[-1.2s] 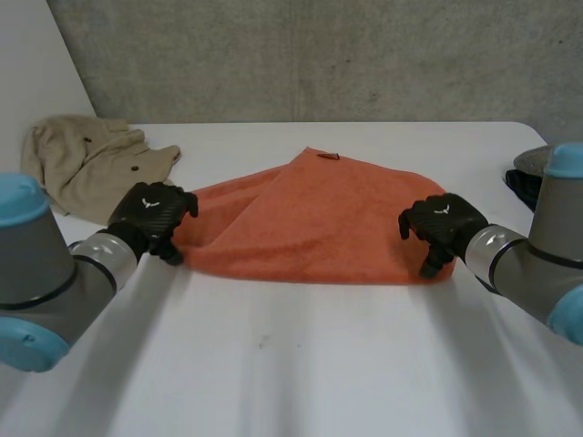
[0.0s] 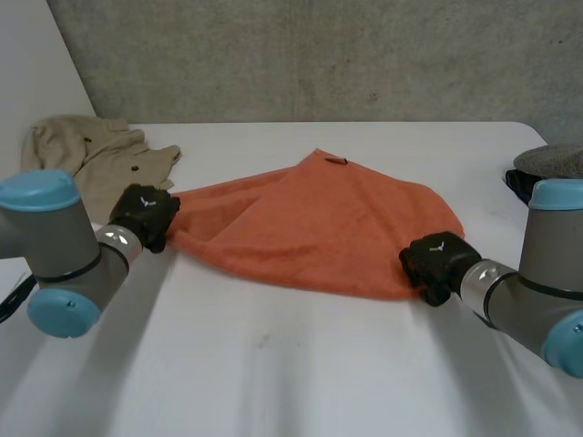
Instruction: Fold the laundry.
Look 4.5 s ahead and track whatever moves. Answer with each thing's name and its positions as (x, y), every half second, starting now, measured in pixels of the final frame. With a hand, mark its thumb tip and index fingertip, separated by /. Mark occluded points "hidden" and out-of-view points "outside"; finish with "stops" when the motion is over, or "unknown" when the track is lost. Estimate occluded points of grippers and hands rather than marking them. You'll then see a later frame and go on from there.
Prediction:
orange towel: (324, 229) (312, 296) (310, 292) (323, 307) (326, 310) (300, 288) (268, 261) (236, 233) (232, 231) (210, 108)
left robot hand: (159, 249)/(173, 214) (164, 177)/(171, 157) (168, 94)/(167, 82) (149, 124)/(157, 82) (138, 246)/(161, 196) (124, 209)/(141, 167) (109, 128)/(116, 96) (94, 47)/(90, 25) (107, 40)/(99, 17) (91, 26)/(82, 6)
right robot hand: (426, 297)/(414, 284) (315, 435)/(264, 363) (336, 234)/(310, 176) (346, 166)/(333, 132) (358, 225)/(339, 182) (361, 191)/(343, 149) (361, 124)/(348, 88) (362, 57)/(354, 28) (292, 204)/(289, 168) (367, 62)/(364, 44)

